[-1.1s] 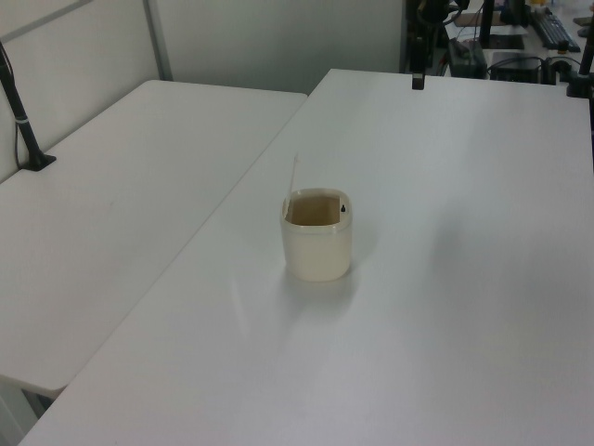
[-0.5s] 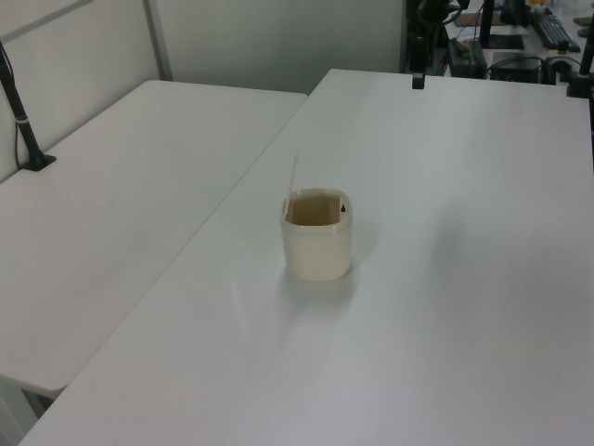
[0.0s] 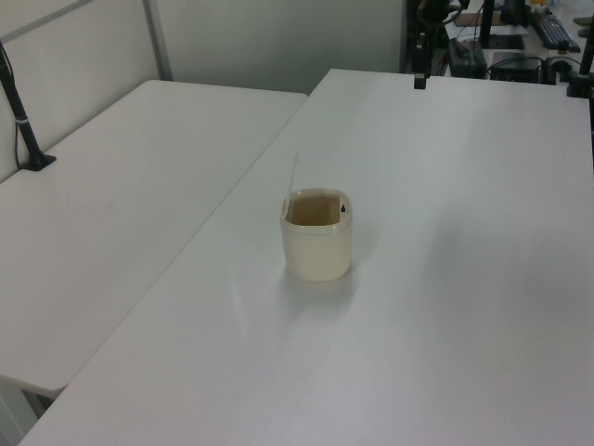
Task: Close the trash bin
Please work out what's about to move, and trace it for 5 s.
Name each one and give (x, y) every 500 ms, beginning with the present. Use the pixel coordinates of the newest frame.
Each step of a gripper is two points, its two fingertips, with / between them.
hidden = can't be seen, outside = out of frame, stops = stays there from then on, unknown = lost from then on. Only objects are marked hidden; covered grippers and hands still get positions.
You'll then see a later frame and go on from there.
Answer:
cream trash bin lid: (291, 184) (291, 184) (291, 184) (291, 184) (291, 184) (293, 185) (297, 188) (311, 200) (315, 207) stops
gripper: (424, 79)/(420, 89) (421, 84)/(421, 85) (379, 88)/(379, 88) (309, 119)/(309, 119) (279, 139)/(279, 140) (276, 149)/(276, 149) (293, 165)/(293, 165) (322, 186)/(322, 186) (328, 200)/(328, 200) (332, 173)/(332, 173) (397, 110)/(397, 110)

